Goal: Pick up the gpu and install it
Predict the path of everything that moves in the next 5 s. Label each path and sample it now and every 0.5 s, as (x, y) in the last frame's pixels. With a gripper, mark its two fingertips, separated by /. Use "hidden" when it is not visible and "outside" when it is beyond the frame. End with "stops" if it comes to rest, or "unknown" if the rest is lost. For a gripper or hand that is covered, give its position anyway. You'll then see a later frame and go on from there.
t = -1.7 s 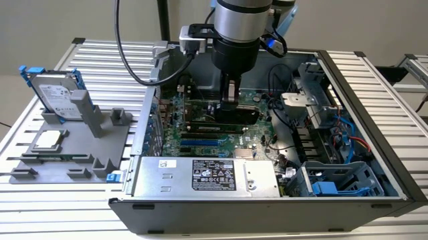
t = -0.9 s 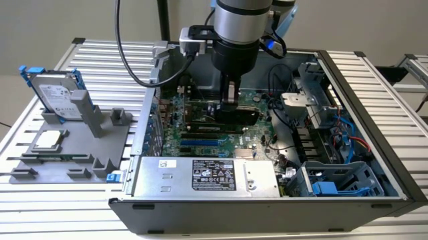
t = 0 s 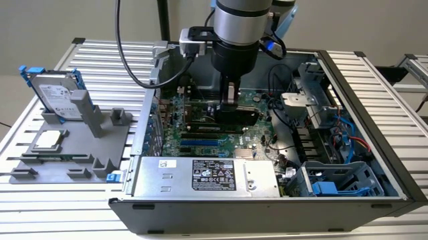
graphics card: (221, 113) (220, 115) (219, 117) (217, 120) (216, 122) (215, 124) (213, 126) (212, 128) (210, 128) (207, 129) (205, 129)
gripper: (224, 113)/(224, 113) (223, 115)/(223, 115) (222, 117)/(222, 117) (220, 119)/(220, 119) (219, 122)/(219, 122) (218, 123)/(218, 123) (217, 126)/(217, 126) (215, 128)/(215, 128) (213, 129)/(213, 129) (210, 129)/(210, 129) (207, 130)/(207, 130)

